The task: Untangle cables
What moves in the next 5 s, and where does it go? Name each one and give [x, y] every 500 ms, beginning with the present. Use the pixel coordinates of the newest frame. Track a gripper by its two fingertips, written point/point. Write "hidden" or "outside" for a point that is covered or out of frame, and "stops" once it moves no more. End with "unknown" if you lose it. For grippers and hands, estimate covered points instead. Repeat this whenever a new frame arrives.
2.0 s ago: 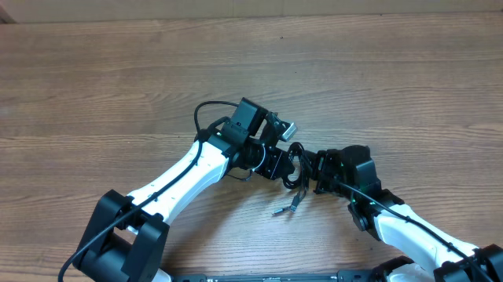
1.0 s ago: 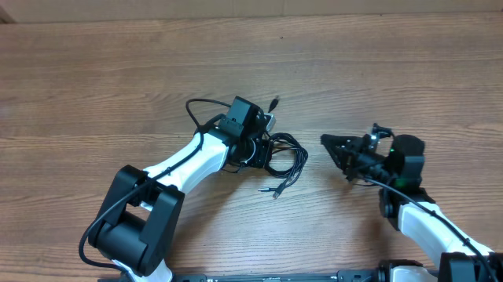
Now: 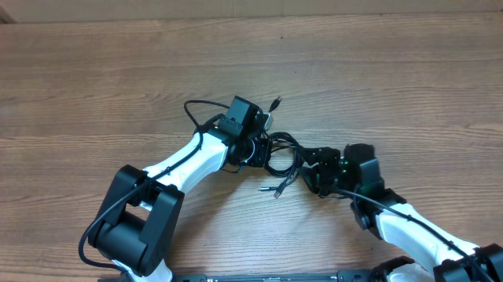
robot's left gripper: [266, 156]/[267, 156] [268, 161]/[269, 161] [272, 166]/[273, 166] [274, 168]/[274, 168] [266, 153]/[266, 153] [261, 150]/[261, 150] [261, 150]/[261, 150] [264, 153]/[264, 153] [268, 158]/[268, 158] [269, 161]/[269, 161] [270, 163]/[270, 163]
robot's right gripper: [299, 152]/[300, 167] [301, 147]/[299, 161] [301, 148]/[299, 159] [300, 158]/[300, 158] [297, 149]/[297, 149] [345, 124]/[345, 124] [334, 131]/[334, 145] [293, 143]/[293, 164] [292, 138]/[290, 155] [298, 148]/[297, 157] [299, 148]/[298, 156]

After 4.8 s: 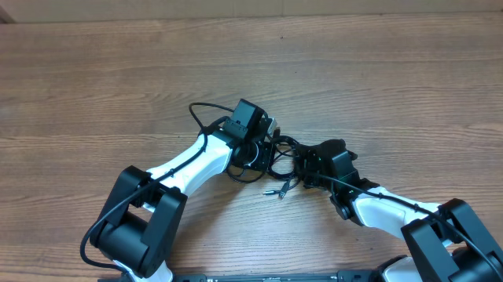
tangled black cable bundle: [280, 160] [284, 162] [286, 163] [286, 157] [284, 147] [276, 141] [277, 147] [279, 152] stops
robot's left gripper: [270, 162]/[270, 162] [274, 166]/[274, 166] [275, 167]/[275, 167] [276, 160]/[276, 160] [267, 150]/[267, 150] [254, 143]/[255, 143] [257, 145]/[257, 145] [262, 150]/[262, 151] [265, 156]/[265, 156] [265, 154]/[265, 154] [262, 153]/[263, 153]
robot's right gripper: [299, 148]/[298, 156] [300, 146]/[299, 154] [301, 152]/[301, 153] [295, 144]/[295, 144] [310, 139]/[310, 139] [355, 142]/[355, 142] [326, 145]/[331, 162] [312, 140]/[317, 156] [294, 137]/[297, 152] [293, 147]/[293, 147] [320, 123]/[320, 123]

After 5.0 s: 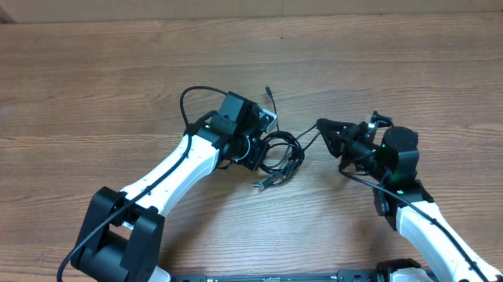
tangled black cable bundle: [282, 153] [276, 129] [281, 110] [281, 99] [269, 88] [257, 82] [269, 97] [282, 113] [290, 124] [293, 127] [295, 127]
robot's left gripper: [262, 153]/[263, 153] [256, 152]/[256, 153] [262, 106]/[262, 106] [269, 101]/[269, 101] [243, 68]/[243, 68] [243, 89]/[243, 89] [269, 106]/[269, 106] [280, 120]/[280, 120] [281, 125]/[281, 125] [288, 130]/[288, 130] [290, 131]/[290, 131]
robot's right gripper: [320, 123]/[320, 123] [324, 131]/[324, 132] [320, 147]/[320, 149] [311, 142]/[318, 160] [310, 151]/[319, 172] [306, 145]/[315, 161] [307, 118]/[308, 129] [291, 114]/[294, 124] [298, 110]/[300, 119] stops

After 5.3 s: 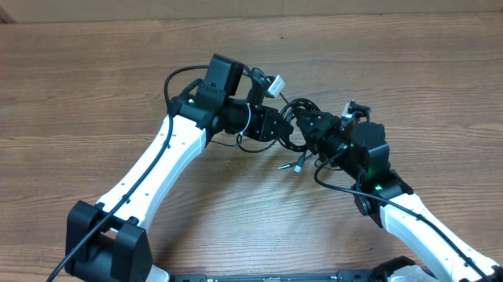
tangled black cable bundle: [296, 127] [293, 127] [291, 127] [279, 121] [277, 125] [275, 129] [275, 130] [276, 129] [278, 127] [276, 123] [273, 119]
robot's left gripper: [291, 130]/[292, 130] [295, 135]/[295, 135] [285, 130]/[285, 130] [268, 120]/[268, 120] [263, 124]/[263, 124] [258, 124]/[258, 125] [258, 124]/[258, 124] [259, 125]/[260, 125] [265, 128]/[265, 128] [257, 125]/[257, 125] [239, 115]/[239, 115]
robot's right gripper: [298, 111]/[300, 118] [301, 107]/[302, 112] [299, 116]/[299, 116] [306, 115]/[306, 115] [356, 116]/[356, 116] [392, 117]/[387, 123] [327, 132]/[326, 146] [284, 144]/[292, 159] [279, 138]/[279, 138] [304, 116]/[304, 116] [336, 126]/[336, 126]

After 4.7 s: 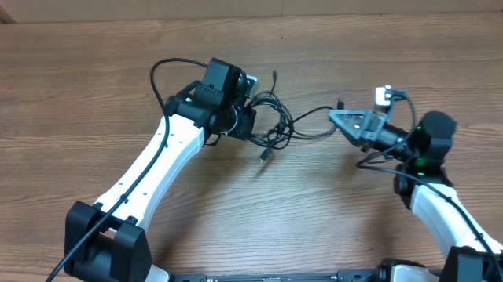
tangled black cable bundle: [275, 121] [271, 117] [269, 114] [266, 111] [273, 114] [277, 119] [279, 121] [279, 123] [280, 125] [282, 123] [283, 121]
robot's left gripper: [245, 122]/[245, 122] [237, 113]/[238, 113] [222, 106]/[223, 106] [234, 110]/[234, 110] [256, 121]/[257, 121] [261, 126]/[262, 126] [256, 123]/[256, 123] [258, 127]/[258, 127] [258, 131]/[258, 131] [259, 132]/[259, 132] [253, 121]/[253, 121]
robot's right gripper: [331, 114]/[331, 114] [330, 136]/[330, 136] [343, 175]/[344, 178] [319, 149]/[324, 168] [291, 139]/[295, 160] [300, 145]/[300, 145] [293, 120]/[295, 136] [282, 142]/[286, 165] [293, 137]/[294, 158] [289, 135]/[289, 135] [313, 126]/[314, 127]

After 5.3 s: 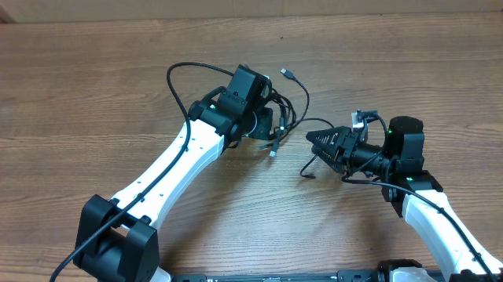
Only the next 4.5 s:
tangled black cable bundle: [284, 120] [292, 125] [266, 115] [271, 118] [287, 126] [296, 133] [298, 137] [298, 138] [295, 134] [293, 130]
robot's left gripper: [260, 121]/[260, 121] [268, 126]/[269, 126] [233, 111]/[234, 111] [245, 119]/[245, 119] [264, 126]/[265, 126] [276, 134]/[276, 134] [282, 141]/[282, 141] [282, 141]/[282, 141] [283, 144]/[284, 144] [273, 135]/[273, 135]
robot's right gripper: [309, 136]/[313, 147] [306, 138]/[311, 157] [326, 168]/[337, 194] [328, 119]/[334, 138] [300, 128]/[301, 138] [296, 123]/[297, 134] [300, 122]/[300, 130] [304, 123]/[304, 132] [307, 130]/[306, 134] [301, 128]/[301, 128]

